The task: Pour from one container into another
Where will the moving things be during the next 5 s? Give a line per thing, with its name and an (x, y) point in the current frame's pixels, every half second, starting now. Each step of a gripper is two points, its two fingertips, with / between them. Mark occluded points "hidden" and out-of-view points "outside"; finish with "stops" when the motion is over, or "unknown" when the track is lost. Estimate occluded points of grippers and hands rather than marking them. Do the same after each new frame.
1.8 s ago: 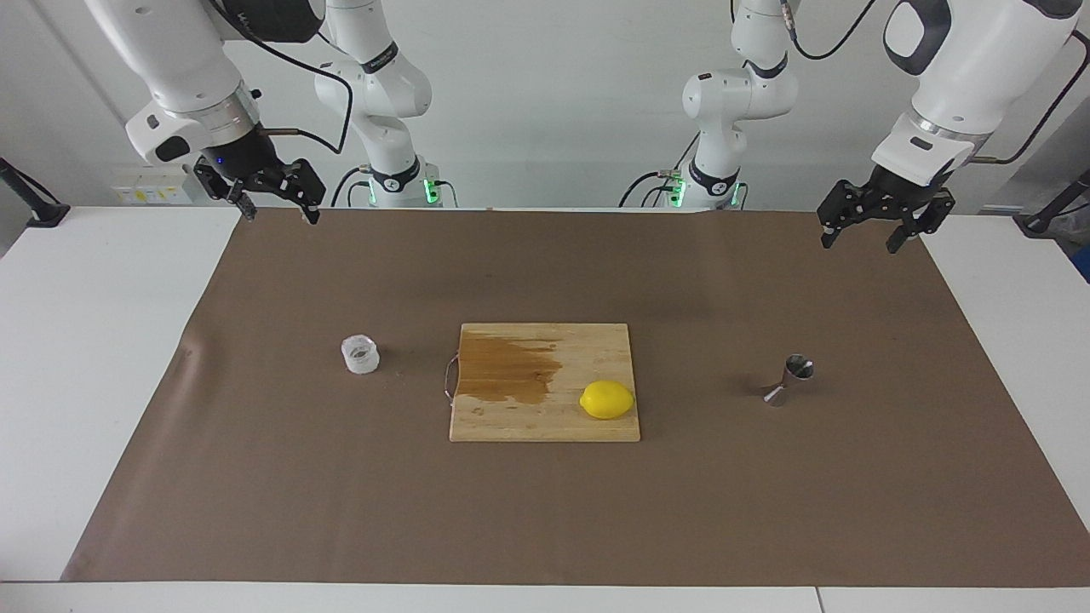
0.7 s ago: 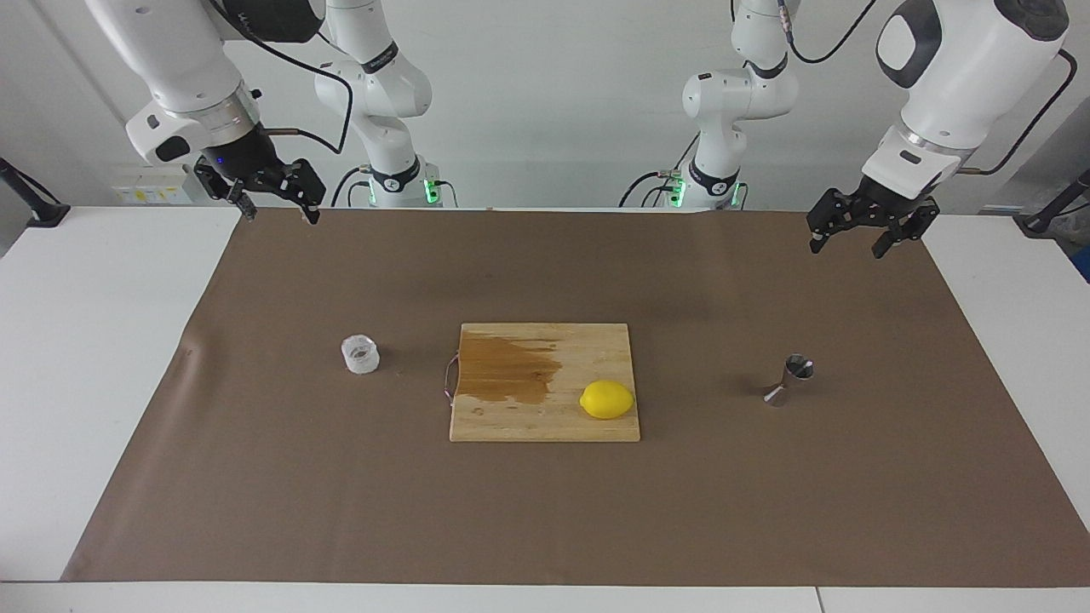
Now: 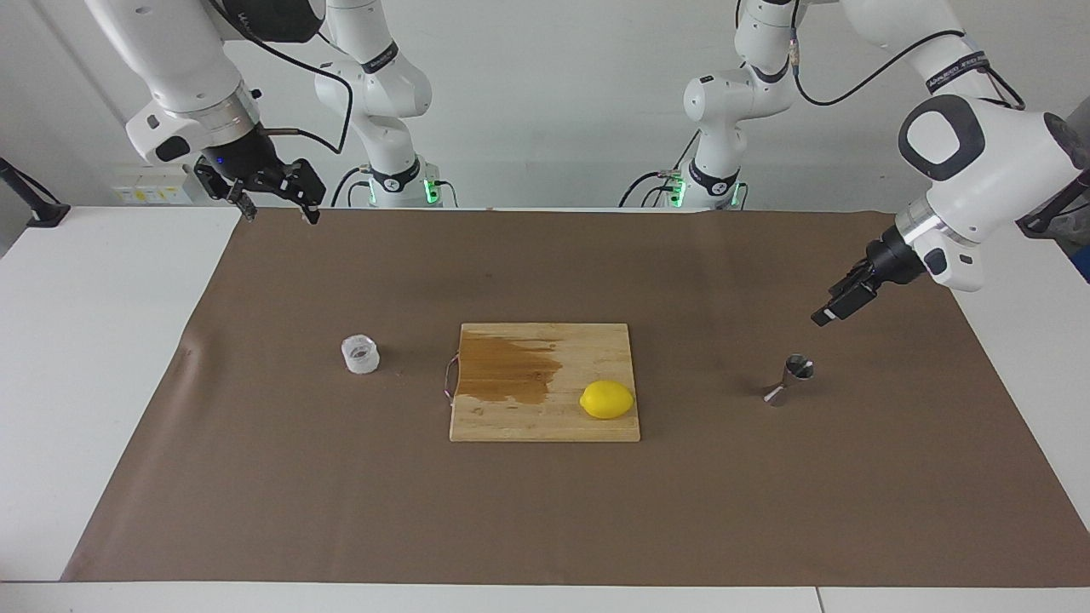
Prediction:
robot's left gripper: (821, 321)/(836, 296) (836, 352)/(808, 315) (835, 358)/(791, 324) (820, 370)/(778, 336) (820, 381)/(777, 348) (822, 383)/(778, 350) (822, 388)/(778, 354) (819, 390)/(779, 359) (815, 390)/(780, 362) stops

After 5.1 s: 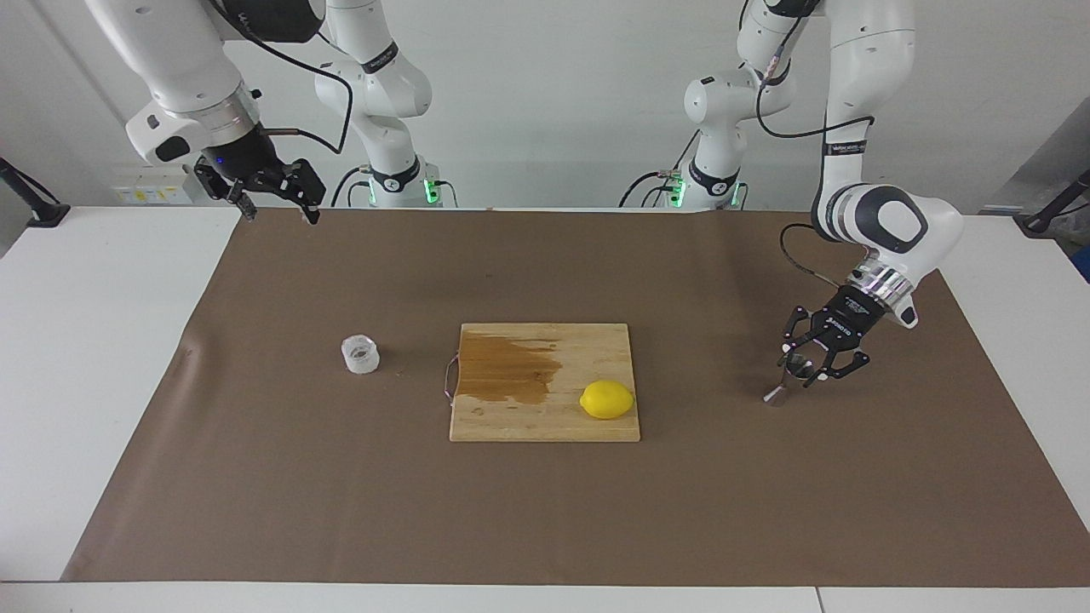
metal jigger: (789, 380) (789, 380) (773, 378) (713, 364) (614, 347) (550, 348) (508, 356) stops
robot's left gripper: (808, 388)/(784, 369) (808, 388)/(784, 369) (798, 389)/(774, 369) (732, 371)/(710, 349) (624, 355)/(605, 334) (531, 346)/(515, 325) (512, 363)/(495, 343) (510, 365)/(493, 346) (508, 365)/(491, 345) (519, 367)/(487, 332) (531, 356)/(497, 320)

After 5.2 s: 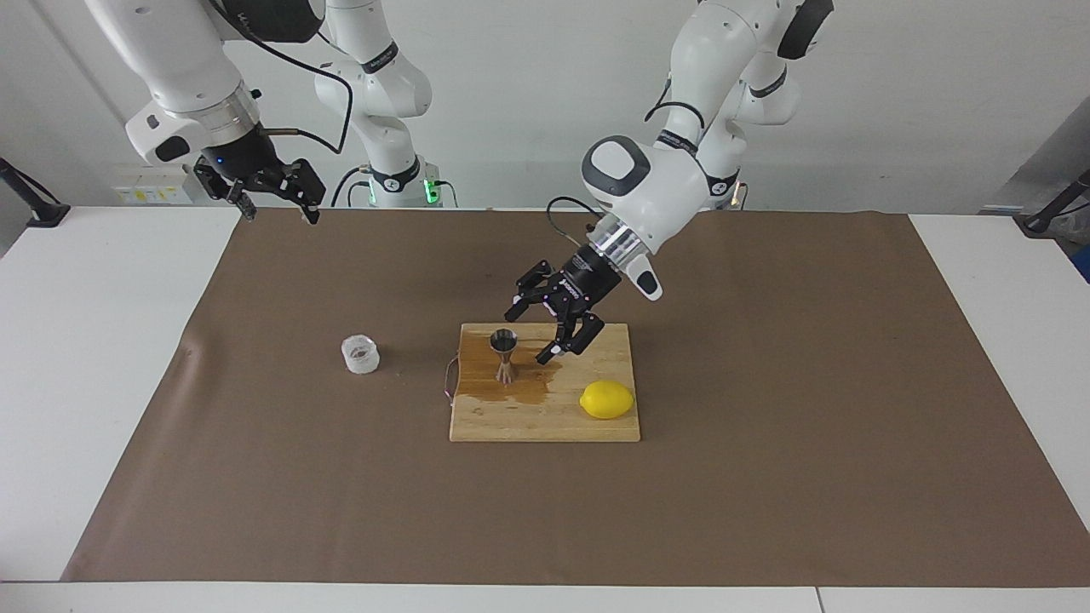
small white cup: (359, 354) (359, 354) (359, 354) (359, 354) (359, 354) (359, 354) (359, 354) (359, 354) (359, 354) (366, 354) (397, 349)
robot's left gripper: (542, 362)/(513, 323) (588, 370)/(584, 334) (625, 373)/(644, 344) (684, 355)/(728, 342) (757, 335)/(806, 324) (798, 300)/(853, 294) (818, 276)/(876, 273) (834, 252)/(894, 252) (828, 230)/(889, 230) stops
robot's right gripper: (254, 215)/(313, 219) (247, 211)/(307, 212) (208, 240)/(268, 218) (235, 287)/(278, 250) (292, 350)/(311, 307) (333, 363)/(350, 322) (347, 374)/(362, 334) (359, 382)/(375, 343) (367, 380)/(379, 350) (371, 376)/(379, 357) (411, 371)/(420, 349)

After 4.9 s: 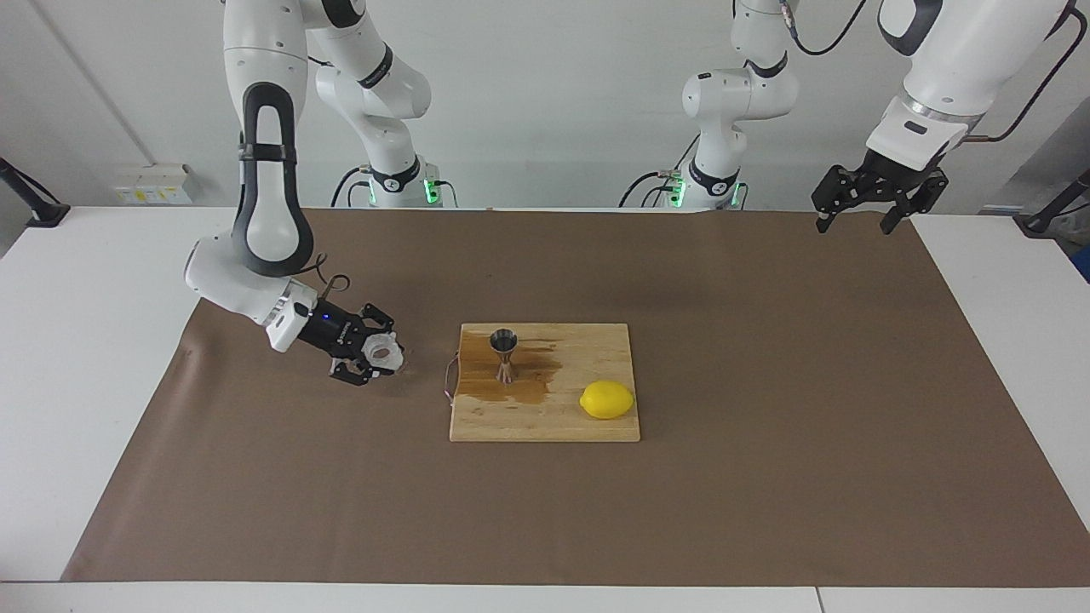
small white cup: (383, 352) (434, 339) (460, 329) (478, 325) (483, 323) stops
robot's right gripper: (396, 375)/(404, 354) (445, 362)/(454, 341) (463, 354)/(472, 336) (477, 347)/(485, 330) stops

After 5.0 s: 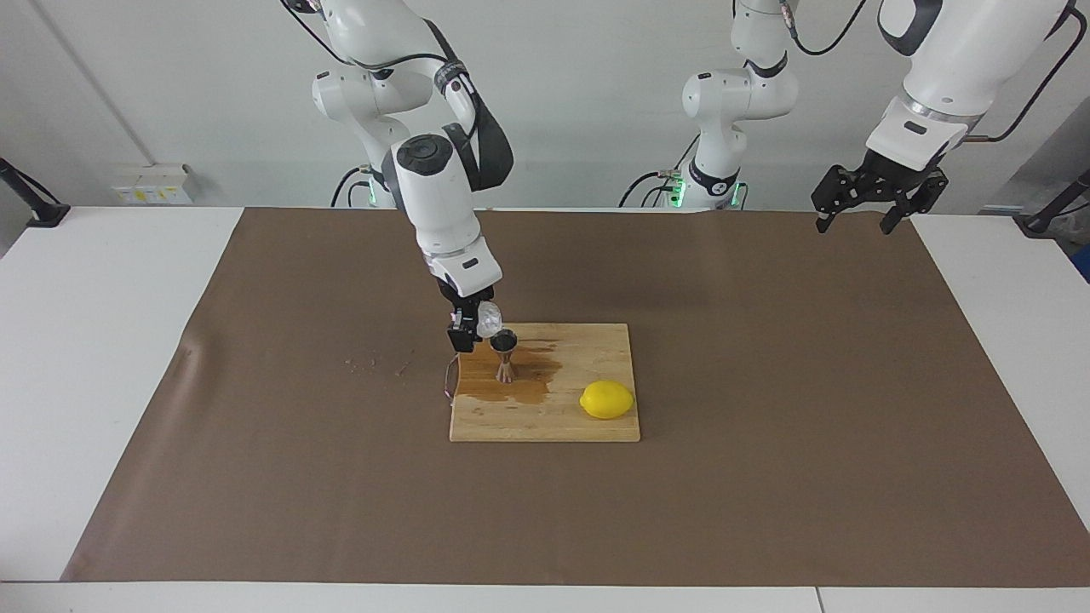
small white cup: (487, 320) (484, 322) (482, 325) (445, 334) (394, 336) (373, 332) (371, 334) (380, 346) (378, 348) (374, 354) (373, 356)
robot's right gripper: (478, 346)/(483, 333) (476, 350)/(481, 336) (483, 353)/(487, 340) (455, 363)/(459, 350) (404, 363)/(409, 350) (390, 356)/(395, 344) (388, 356)/(393, 345) (398, 367)/(402, 356) (392, 372)/(399, 356) (379, 381)/(393, 347) (365, 365)/(378, 329)

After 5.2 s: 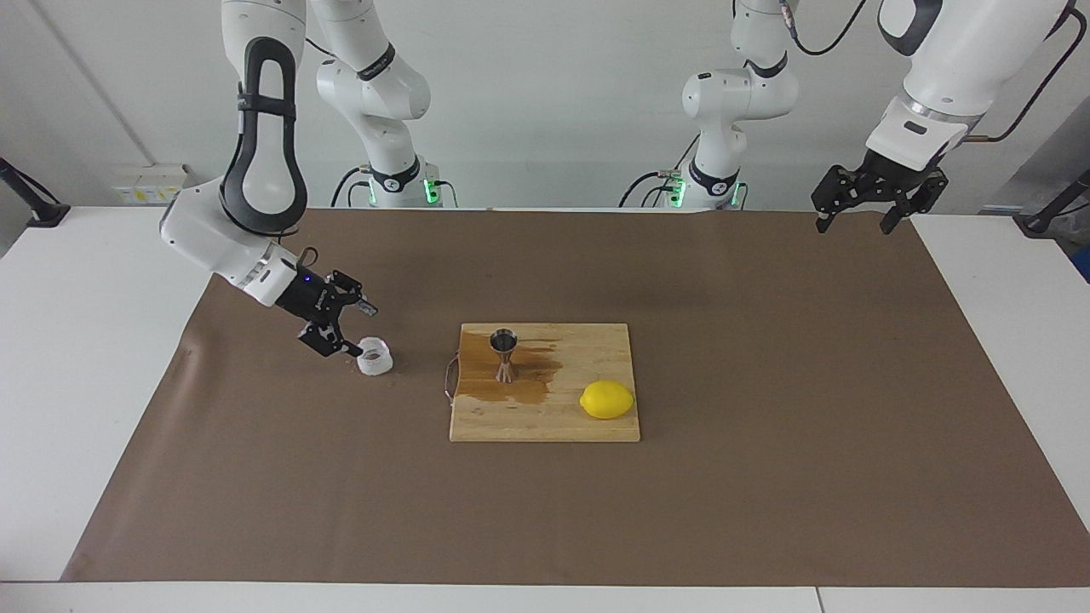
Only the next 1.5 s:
robot's right gripper: (362, 354)/(375, 316) (328, 330)/(350, 290) (286, 303)/(328, 271) (307, 277)/(360, 265)

